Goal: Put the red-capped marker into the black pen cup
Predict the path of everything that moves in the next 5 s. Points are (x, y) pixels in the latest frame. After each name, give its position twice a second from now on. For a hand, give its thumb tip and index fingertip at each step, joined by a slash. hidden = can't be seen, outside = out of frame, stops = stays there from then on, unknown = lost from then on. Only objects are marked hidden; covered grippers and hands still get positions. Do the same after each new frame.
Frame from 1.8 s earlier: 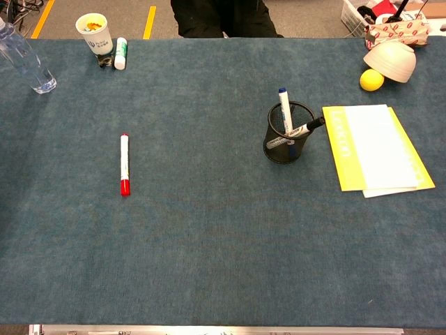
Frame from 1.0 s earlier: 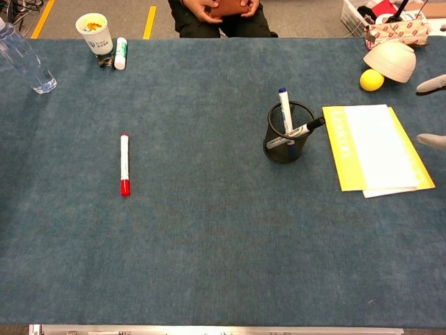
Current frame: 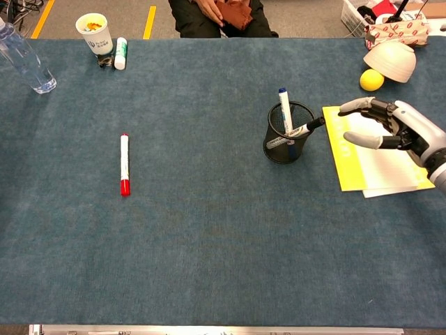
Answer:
black mesh pen cup: (288, 133) (288, 133) (288, 133) (287, 133) (284, 131) (288, 119) (322, 88) (384, 51) (405, 40) (413, 38) (420, 38)
blue-capped marker: (287, 121) (287, 121) (287, 121) (287, 121) (283, 120) (287, 107) (322, 74) (389, 37) (414, 26) (424, 24) (431, 24)
black-capped marker: (296, 133) (296, 133) (296, 133) (296, 133) (293, 131) (298, 120) (334, 90) (399, 55) (422, 48) (431, 48) (436, 49)
brown cloth: (235, 13) (227, 13) hidden (213, 12) hidden (213, 5) (222, 5) (218, 8) (217, 9) (217, 9) (222, 4)
left robot hand: outside outside outside outside outside outside (0, 128)/(13, 94) (44, 146)/(62, 122) (79, 164)/(98, 148) (103, 178)/(123, 168) (117, 184)/(136, 177)
right robot hand: (345, 135)/(340, 110) (326, 145)/(325, 112) (307, 147)/(306, 112) (294, 146)/(293, 110) (285, 145)/(286, 107) (288, 136)/(291, 94) (323, 107)/(330, 58) (390, 75)/(397, 24) (413, 66)/(420, 14) (421, 65)/(429, 12) (427, 66)/(435, 12)
human hand on the left: (222, 17)/(222, 25) (209, 6)/(210, 17) outside (201, 6)/(193, 14) (197, 2)/(191, 7) (197, 2)/(194, 9) (209, 4)/(208, 10) (207, 6)/(209, 13) (207, 6)/(208, 15) (207, 5)/(207, 14) (211, 3)/(213, 8)
human hand on the right: outside (232, 1)/(241, 4) (219, 1)/(216, 8) (221, 4)/(227, 14) (225, 3)/(232, 11) (222, 1)/(229, 13) (225, 1)/(230, 19) (227, 5)/(226, 16) (225, 4)/(225, 16) (223, 2)/(226, 16) (227, 3)/(223, 15)

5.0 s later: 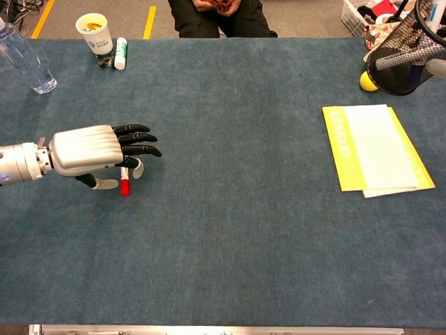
red-capped marker: (125, 165) (125, 165) (125, 165) (123, 165) (122, 166) (121, 161) (118, 149) (107, 118) (98, 89) (98, 79) (116, 87)
black mesh pen cup: (420, 38) (423, 38) (424, 37) (427, 36) (431, 35) (414, 45) (373, 65) (295, 91) (238, 113) (198, 122) (174, 123)
blue-capped marker: (431, 24) (435, 24) (436, 23) (439, 23) (442, 22) (421, 31) (375, 49) (293, 79) (232, 102) (190, 112) (166, 114)
black-capped marker: (436, 49) (440, 49) (441, 48) (443, 48) (445, 47) (427, 54) (387, 68) (309, 91) (249, 114) (208, 123) (182, 125)
brown cloth: (222, 4) (220, 5) (235, 2) hidden hidden hidden hidden hidden hidden (245, 7) (242, 9)
left robot hand: (117, 184)/(136, 177) (116, 184)/(132, 177) (117, 186)/(131, 180) (118, 187)/(129, 182) (120, 187)/(129, 183) (120, 181)/(128, 175) (117, 166)/(124, 157) (108, 129)/(112, 116) (100, 96)/(101, 79) (97, 84)/(98, 66) (114, 88)/(115, 71)
right robot hand: (427, 66)/(435, 12) (430, 66)/(438, 11) (431, 65)/(440, 11) (434, 65)/(442, 10) (438, 66)/(444, 10) (419, 73)/(431, 15) (376, 88)/(393, 27) (300, 111)/(303, 56) (244, 133)/(239, 79) (203, 140)/(199, 89) (177, 141)/(174, 91)
human hand on the left: (211, 3)/(213, 8) (215, 3)/(213, 14) (232, 6)/(228, 12) outside outside outside outside outside (235, 1)/(231, 5) (241, 9)/(238, 17) (241, 17)/(242, 25)
human hand on the right: (227, 3)/(223, 15) (229, 5)/(220, 17) (246, 3)/(235, 12) outside outside outside outside (249, 0)/(245, 3) (242, 1)/(244, 4) (248, 2)/(247, 12) (250, 6)/(247, 18)

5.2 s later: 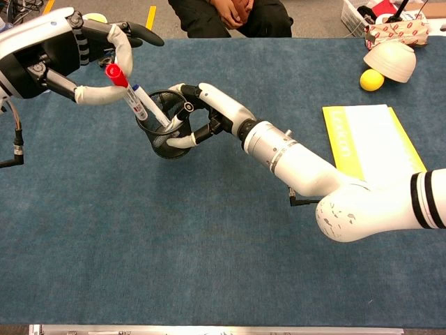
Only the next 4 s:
red-capped marker: (127, 92) (143, 103) (177, 127) (200, 138) (209, 145) (209, 151) stops
black mesh pen cup: (166, 124) (157, 124) (169, 130) (195, 136) (205, 142) (206, 147) stops
blue-capped marker: (158, 114) (149, 114) (174, 110) (191, 122) (200, 130) (199, 136) stops
black-capped marker: (174, 125) (166, 126) (181, 124) (203, 137) (212, 145) (213, 150) stops
brown cloth: (240, 10) (236, 10) (238, 13) (239, 15) (240, 13) (237, 11) (236, 9) (244, 15) (252, 20)
left robot hand: (125, 91)/(126, 75) (141, 101)/(142, 85) (132, 98)/(157, 27) (119, 102)/(145, 31) (120, 112)/(147, 42) (118, 114)/(145, 44) (97, 108)/(118, 40) (44, 105)/(56, 35) (1, 110)/(10, 36)
right robot hand: (168, 142)/(166, 92) (159, 142)/(160, 93) (171, 146)/(172, 97) (197, 152)/(197, 105) (209, 161)/(204, 109) (224, 170)/(211, 107) (275, 153)/(258, 100) (355, 115)/(341, 80) (403, 97)/(393, 61)
human hand on the left: (238, 18)/(241, 26) (233, 20)/(236, 28) (232, 11)/(239, 27) (239, 10)/(231, 23) (237, 9)/(232, 21) (232, 9)/(235, 22) (232, 8)/(237, 21) (244, 10)/(247, 24) (255, 10)/(258, 27)
human hand on the right: (249, 8)/(246, 19) (245, 8)/(242, 20) (243, 7)/(245, 22) (243, 8)/(248, 21) (246, 9)/(249, 19) (241, 10)/(244, 19) (238, 9)/(240, 19) (250, 10)/(249, 23) (258, 12)/(259, 24)

